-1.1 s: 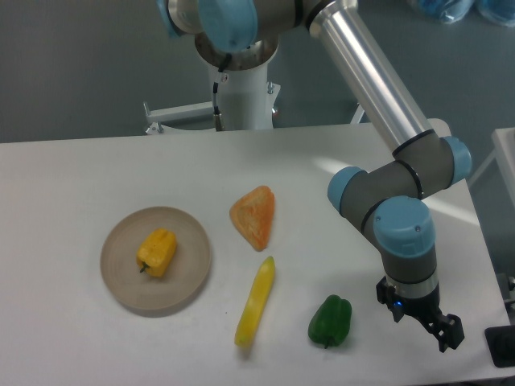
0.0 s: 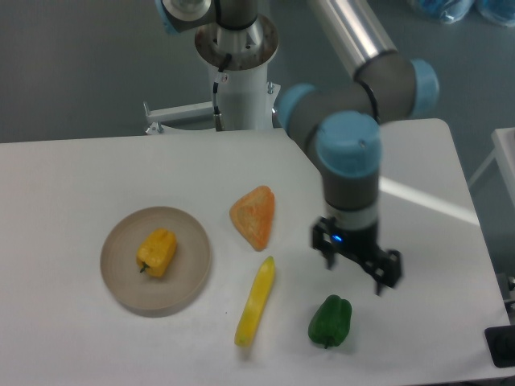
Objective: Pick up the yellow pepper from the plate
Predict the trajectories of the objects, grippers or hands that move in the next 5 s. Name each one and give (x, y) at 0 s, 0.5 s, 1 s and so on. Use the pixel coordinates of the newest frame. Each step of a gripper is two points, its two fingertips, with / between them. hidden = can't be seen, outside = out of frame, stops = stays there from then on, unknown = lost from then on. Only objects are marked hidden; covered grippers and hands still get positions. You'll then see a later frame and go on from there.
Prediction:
yellow bell pepper: (157, 252) (157, 252) (157, 252) (157, 252) (157, 252) (156, 252) (155, 254) (168, 259) (234, 256) (329, 249) (370, 249)
gripper: (388, 293)/(342, 268) (270, 251)/(223, 234) (205, 248)/(164, 231) (191, 249)/(152, 230) (182, 253)/(145, 234) (178, 252)/(142, 233) (169, 254)/(151, 245) (166, 255)/(152, 248) (236, 257)/(220, 251) (355, 238)/(338, 231) (388, 251)/(371, 243)

